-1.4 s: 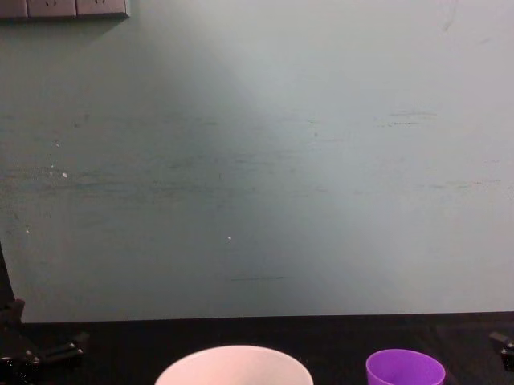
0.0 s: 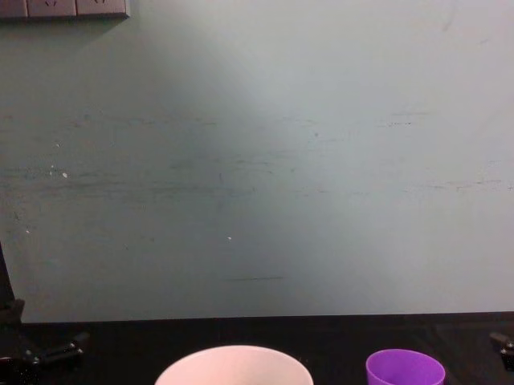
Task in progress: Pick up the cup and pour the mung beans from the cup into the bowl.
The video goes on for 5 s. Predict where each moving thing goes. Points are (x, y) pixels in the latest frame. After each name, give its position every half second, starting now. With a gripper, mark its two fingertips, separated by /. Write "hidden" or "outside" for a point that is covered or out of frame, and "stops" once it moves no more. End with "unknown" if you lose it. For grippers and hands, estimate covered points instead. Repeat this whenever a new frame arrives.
purple plastic cup: (405, 383) (405, 383) (405, 383) (405, 383) (405, 381) (406, 379) (406, 334) (406, 308) stops
robot's right gripper: (495, 341)/outside (512, 367)/outside outside outside/(456, 378) outside/(421, 376) outside/(407, 369) (372, 315)/(413, 298) (368, 295)/(409, 279) stops

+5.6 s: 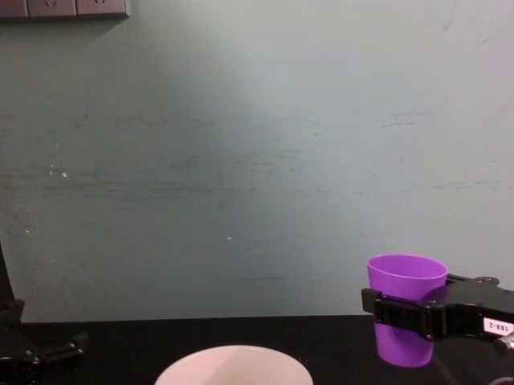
purple plastic cup: (406, 310) (406, 310) (406, 310) (406, 310) (406, 310) (406, 310) (400, 306) (368, 297) (329, 287) (296, 297) (275, 306)
robot's right gripper: (368, 296)/(409, 280) (368, 296)/(409, 280) (368, 296)/(409, 280) (368, 296)/(409, 280) (368, 296)/(409, 280) (368, 296)/(409, 280) (366, 297)/(406, 274) (340, 308)/(372, 263) (301, 309)/(324, 255) (278, 324)/(293, 265) (262, 336)/(263, 272)

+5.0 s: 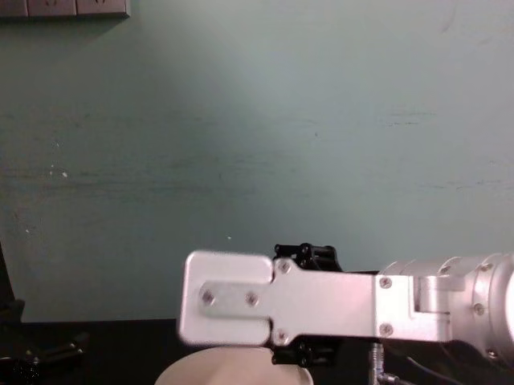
purple plastic cup: (275, 306) (262, 311) (259, 312) (259, 314) (261, 316) (262, 314) (260, 311) (259, 312) (261, 311) (264, 307) (266, 302)
mung beans: hidden hidden (260, 335) (251, 341) (247, 344) (250, 342) (249, 342) (248, 344) (252, 343) (257, 341) hidden
robot's right gripper: (262, 336)/(263, 272) (255, 348)/(247, 283) (254, 347)/(240, 284) (255, 347)/(235, 286) (256, 348)/(236, 287) (258, 346)/(237, 285) (258, 343)/(234, 284) (259, 344)/(233, 286) (260, 344)/(235, 286) (266, 340)/(239, 284) (267, 335)/(237, 280)

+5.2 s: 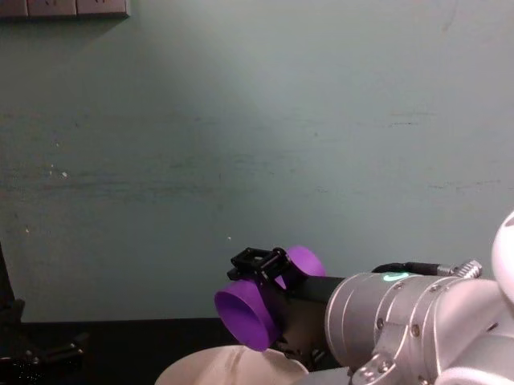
purple plastic cup: (267, 300) (264, 288) (262, 275) (312, 273) (363, 270) (398, 279) (403, 302) (397, 314) (390, 331) (385, 359) (388, 368)
robot's right gripper: (267, 332)/(236, 279) (263, 323)/(225, 276) (260, 311)/(226, 261) (305, 275)/(305, 213) (332, 279)/(349, 220) (371, 276)/(410, 239) (364, 305)/(407, 282) (365, 306)/(407, 283) (356, 327)/(398, 311) (352, 350)/(394, 333) (348, 337)/(405, 316)

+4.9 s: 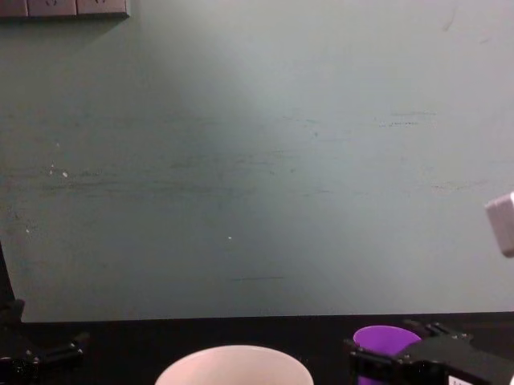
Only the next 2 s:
robot's right gripper: (347, 349)/(404, 327) (375, 249)/(437, 234) (449, 285)/(511, 267) (462, 331)/outside (461, 329)/outside

